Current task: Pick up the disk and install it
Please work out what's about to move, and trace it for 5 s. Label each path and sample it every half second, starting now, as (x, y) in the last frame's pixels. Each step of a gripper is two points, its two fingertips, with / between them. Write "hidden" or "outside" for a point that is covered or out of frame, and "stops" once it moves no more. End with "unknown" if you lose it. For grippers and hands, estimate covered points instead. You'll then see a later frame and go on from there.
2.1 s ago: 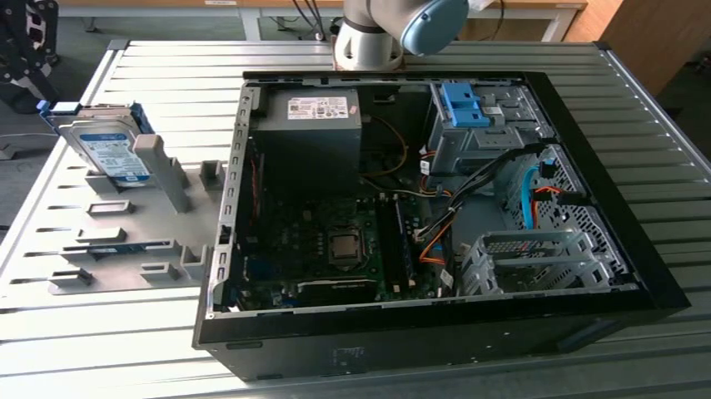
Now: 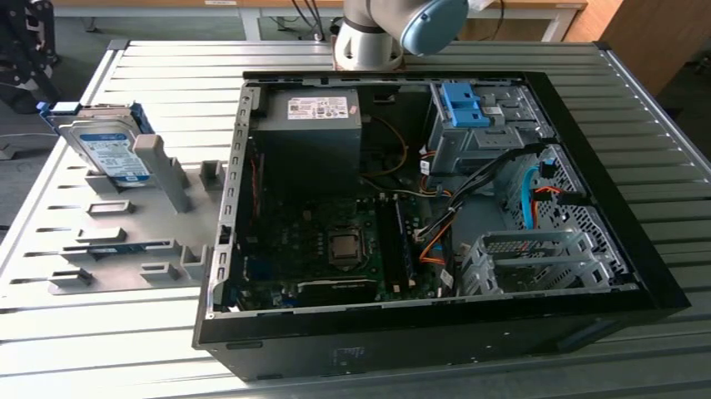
gripper: (59, 104)/(58, 104) (60, 102)/(59, 104) (67, 97)/(57, 108) (71, 94)/(55, 114) (69, 96)/(54, 117) (70, 97)/(56, 117) (71, 99)/(58, 119) (74, 102)/(62, 122) (76, 105)/(65, 125) (79, 109)/(67, 129) (80, 111)/(69, 131)

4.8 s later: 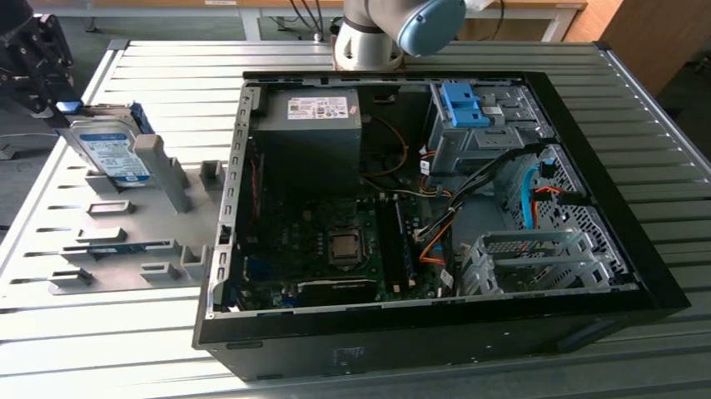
gripper: (80, 110)/(69, 130) (80, 111)/(68, 131) (80, 111)/(68, 132) (81, 111)/(68, 135) (84, 115)/(71, 139) (86, 119)/(73, 143) stops

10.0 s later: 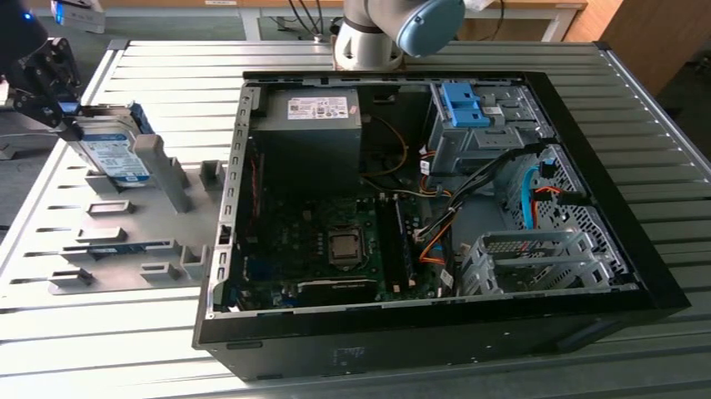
hard disk in blue caddy: (111, 147) (111, 147) (110, 145) (108, 142) (103, 134) (99, 127) (95, 120) (94, 118) stops
gripper: (87, 128)/(80, 142) (87, 128)/(80, 142) (87, 128)/(80, 142) (83, 122)/(76, 136) (77, 114)/(69, 128) (71, 106)/(63, 120) (66, 98)/(57, 112) (62, 93)/(53, 107) stops

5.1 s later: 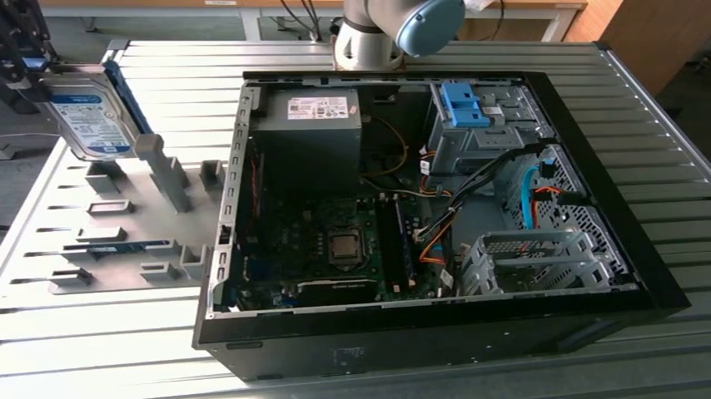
hard disk in blue caddy: (92, 114) (90, 111) (89, 108) (87, 105) (84, 101) (82, 98) (80, 94) (78, 91) (75, 85) (71, 80) (67, 74)
gripper: (59, 89)/(50, 104) (57, 87)/(48, 102) (55, 84)/(46, 99) (52, 80)/(43, 95) (49, 76)/(40, 91) (46, 72)/(36, 86) (43, 68)/(33, 83) (40, 63)/(30, 78) (35, 56)/(25, 71) (31, 50)/(20, 65) (26, 44)/(15, 59)

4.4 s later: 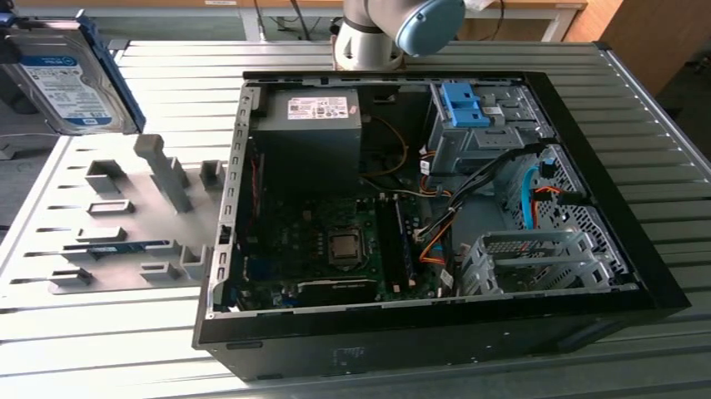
hard disk in blue caddy: (72, 81) (68, 75) (64, 69) (60, 62) (56, 55) (51, 47) (47, 39) (41, 31) (36, 22) (30, 12) (28, 9)
gripper: (32, 51)/(21, 66) (27, 45)/(16, 60) (23, 39)/(11, 54) (18, 32)/(6, 47) (13, 25)/(1, 39) (7, 17)/outside (0, 7)/outside outside outside outside outside

